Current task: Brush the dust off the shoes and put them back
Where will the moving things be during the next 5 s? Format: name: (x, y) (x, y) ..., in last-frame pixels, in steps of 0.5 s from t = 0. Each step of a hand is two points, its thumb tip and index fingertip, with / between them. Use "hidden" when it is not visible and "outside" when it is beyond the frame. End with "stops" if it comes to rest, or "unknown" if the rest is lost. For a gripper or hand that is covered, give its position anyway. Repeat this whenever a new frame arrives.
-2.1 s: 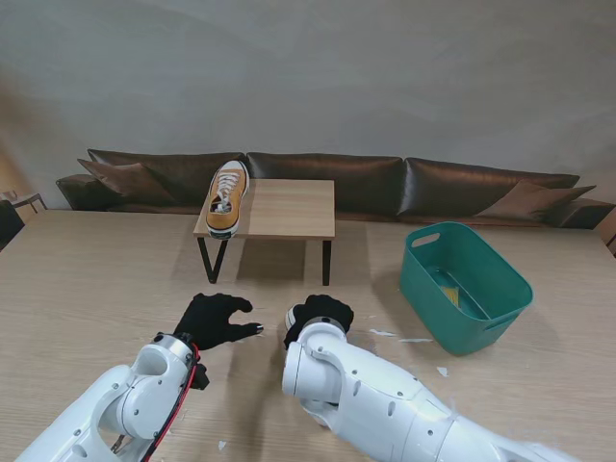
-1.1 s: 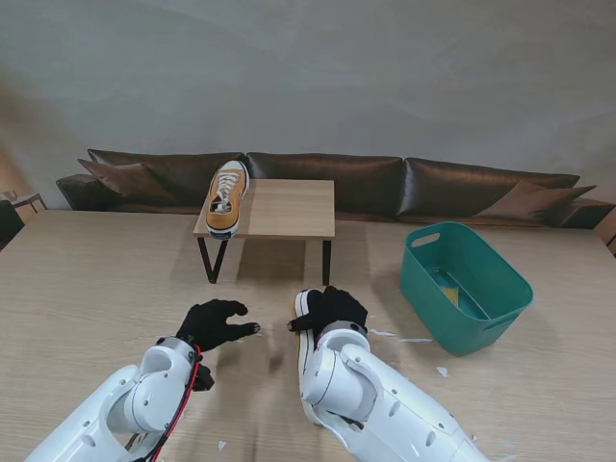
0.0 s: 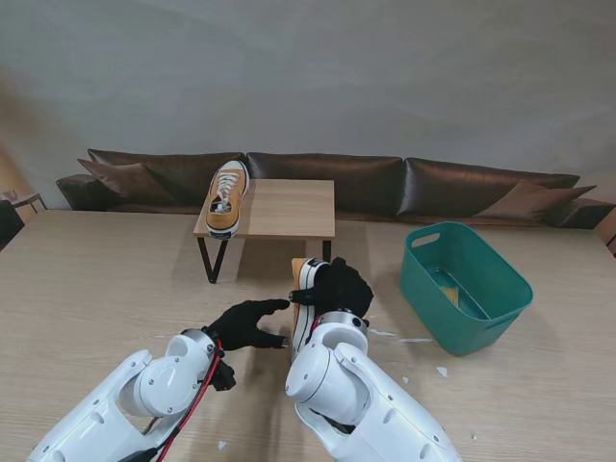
orange canvas sneaker: (313, 312) (314, 297) (313, 292) (308, 286) (305, 290) (303, 300) (301, 307) (300, 311) (299, 311) (300, 314) (303, 336)
left black-gloved robot hand: (288, 343)/(288, 304) (299, 341)/(295, 298) (297, 338)/(295, 299) (294, 334)/(293, 295) (293, 332)/(288, 293) (291, 340)/(286, 299) (283, 343)/(281, 302) (280, 341)/(284, 301) (273, 335)/(277, 298) (262, 334)/(262, 298) (244, 341)/(240, 306)
right black-gloved robot hand: (291, 295)/(323, 269) (293, 285)/(327, 259) (291, 284)/(328, 258) (290, 279)/(331, 257) (288, 290)/(334, 268) (289, 302)/(336, 280) (294, 308)/(339, 285) (296, 319)/(340, 293) (299, 321)/(341, 293) (302, 327)/(342, 294) (310, 362)/(345, 323)

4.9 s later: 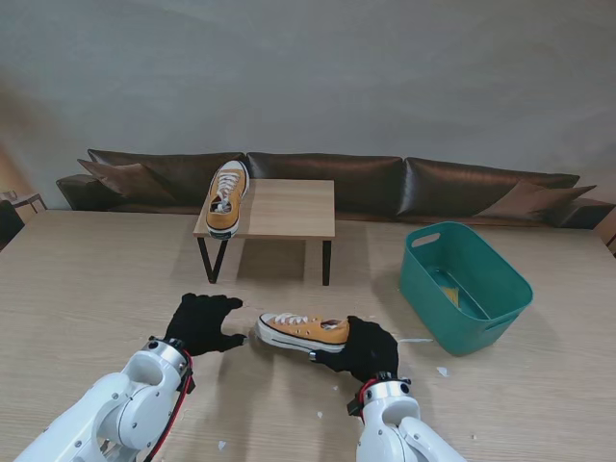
orange canvas sneaker: (305, 333) (292, 350) (286, 346) stops
left black-gloved robot hand: (245, 340)/(242, 304) (239, 345)/(232, 312) (238, 347)/(231, 315) (238, 348)/(230, 319) (239, 347)/(230, 319) (240, 349)/(231, 320) (240, 351)/(230, 322) stops
right black-gloved robot hand: (312, 356)/(348, 319) (300, 389)/(331, 344) (300, 381)/(325, 338) (300, 373)/(319, 332) (315, 370)/(308, 332) (329, 368)/(319, 342) (332, 368)/(316, 346) (337, 370)/(320, 352) (339, 372)/(320, 353) (334, 376)/(316, 351) (326, 382)/(313, 355)

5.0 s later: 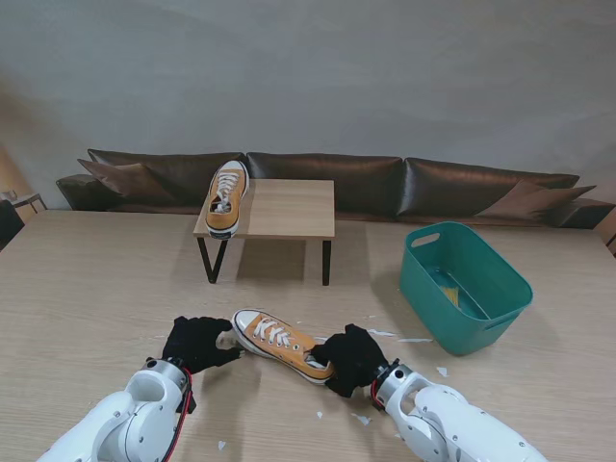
orange canvas sneaker: (283, 346) (286, 350) (293, 350) (301, 335) (308, 305) (313, 269) (308, 234) (302, 212) (296, 207) (291, 205) (291, 204)
right black-gloved robot hand: (326, 382)/(313, 355) (323, 389)/(312, 358) (323, 388)/(315, 353) (326, 371)/(321, 336) (333, 344)/(329, 307) (333, 310)/(333, 270) (317, 272)/(316, 234) (300, 245)/(299, 209) (286, 241)/(288, 207) (278, 243)/(281, 210) (280, 242)/(286, 200)

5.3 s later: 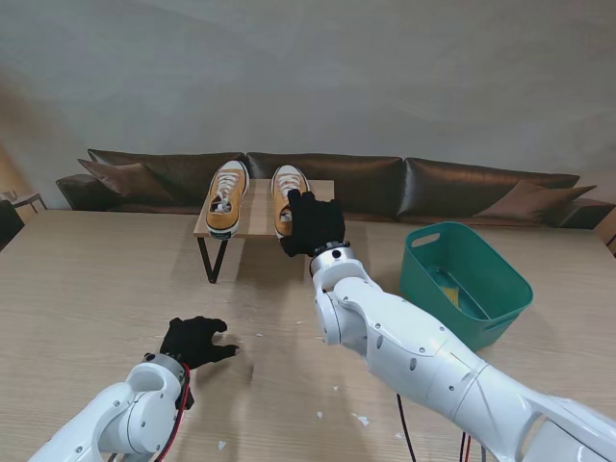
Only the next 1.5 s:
left black-gloved robot hand: (239, 349)/(226, 327) (249, 340)/(238, 316) (259, 325)/(251, 300) (268, 314)/(260, 289)
right black-gloved robot hand: (282, 241)/(291, 193) (297, 233)/(315, 195) (323, 270)/(330, 242) (339, 303)/(337, 276)

